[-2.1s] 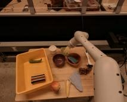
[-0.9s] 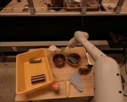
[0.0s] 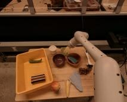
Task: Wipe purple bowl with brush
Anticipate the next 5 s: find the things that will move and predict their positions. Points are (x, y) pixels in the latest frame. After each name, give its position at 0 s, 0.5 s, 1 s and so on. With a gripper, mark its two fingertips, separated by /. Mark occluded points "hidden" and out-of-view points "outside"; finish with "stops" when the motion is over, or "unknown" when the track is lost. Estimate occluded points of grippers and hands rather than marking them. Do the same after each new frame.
robot's right gripper: (64, 52)/(68, 43) (66, 55)/(67, 45) (74, 62)/(70, 50) (75, 63)/(69, 51) (79, 62)/(69, 53) (80, 63)/(69, 56) (83, 63)/(72, 60) (84, 62)/(72, 61) (90, 60)/(77, 60) (90, 60)/(77, 60) (94, 57)/(83, 57)

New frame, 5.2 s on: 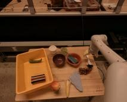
white dish brush with black bristles: (89, 60) (89, 60) (89, 60) (89, 60) (89, 60) (89, 60) (88, 60) (88, 58) (85, 55) (75, 55) (68, 51)
robot's right gripper: (95, 57)/(84, 56) (94, 60)/(83, 59) (96, 61)/(85, 59) (94, 60)/(83, 59) (90, 61)/(84, 60) (87, 60)/(87, 60) (87, 61)/(87, 60) (87, 60)/(86, 59) (85, 55)/(85, 55) (74, 55)/(73, 55) (67, 51)/(66, 51)

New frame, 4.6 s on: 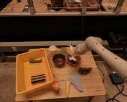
white dish brush with black bristles: (72, 55) (67, 51) (67, 50) (65, 52) (62, 52) (62, 52) (62, 52) (62, 52) (62, 52) (60, 49) (58, 47)
robot's right gripper: (71, 55)/(71, 55) (66, 51)/(66, 50) (66, 50)/(65, 50) (65, 51)/(65, 51) (61, 52)/(61, 52) (61, 51)/(61, 51) (61, 51)/(61, 51) (61, 51)/(61, 51) (61, 51)/(61, 51) (59, 49)/(58, 49) (57, 46)/(56, 46)

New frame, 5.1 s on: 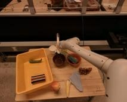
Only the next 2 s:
white dish brush with black bristles: (58, 46) (58, 46) (60, 50) (61, 49) (61, 48)
robot's right gripper: (57, 46)/(56, 46) (57, 46)/(56, 46) (59, 50)/(59, 49) (61, 48)/(60, 48) (59, 48)/(59, 48)

